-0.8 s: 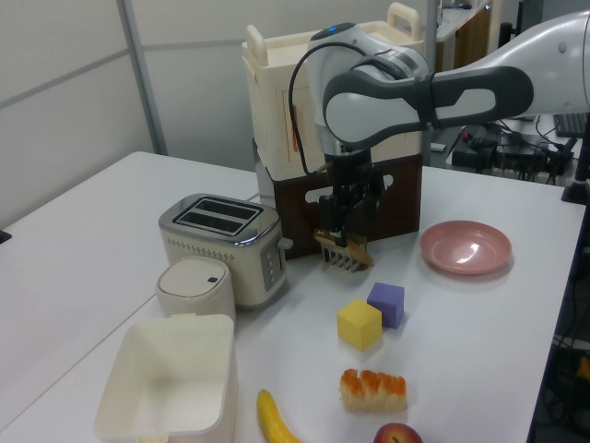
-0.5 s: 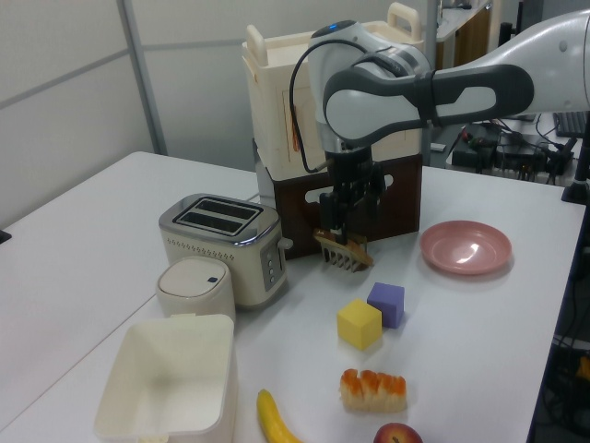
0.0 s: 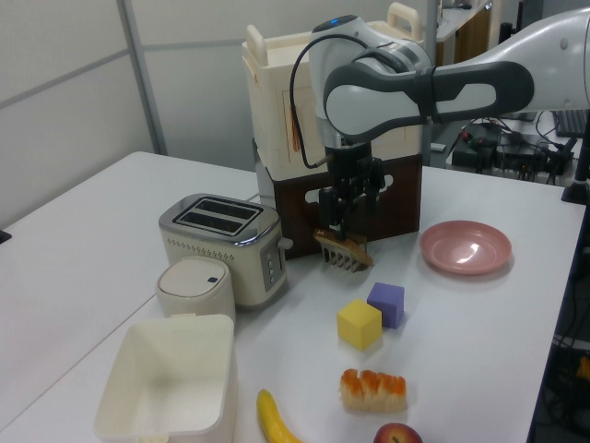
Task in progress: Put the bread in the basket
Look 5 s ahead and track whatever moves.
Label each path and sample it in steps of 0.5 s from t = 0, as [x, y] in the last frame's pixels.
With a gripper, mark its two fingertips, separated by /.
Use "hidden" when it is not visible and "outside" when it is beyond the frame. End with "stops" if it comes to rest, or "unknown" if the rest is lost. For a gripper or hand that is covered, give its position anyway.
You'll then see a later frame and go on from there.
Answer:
orange-topped bread roll: [373, 391] [373, 391] [373, 391] [373, 391] [373, 391] [373, 391] [373, 391] [373, 391] [371, 386] [337, 391] [294, 407]
gripper: [371, 216]/[342, 239] [371, 220]/[342, 243] [370, 221]/[341, 245] [365, 227]/[336, 250] [366, 233]/[338, 256] [363, 252]/[336, 277] [358, 324]/[341, 359] [365, 369]/[351, 408] [369, 380]/[362, 402] [330, 356]/[328, 361] [265, 430]/[257, 437]

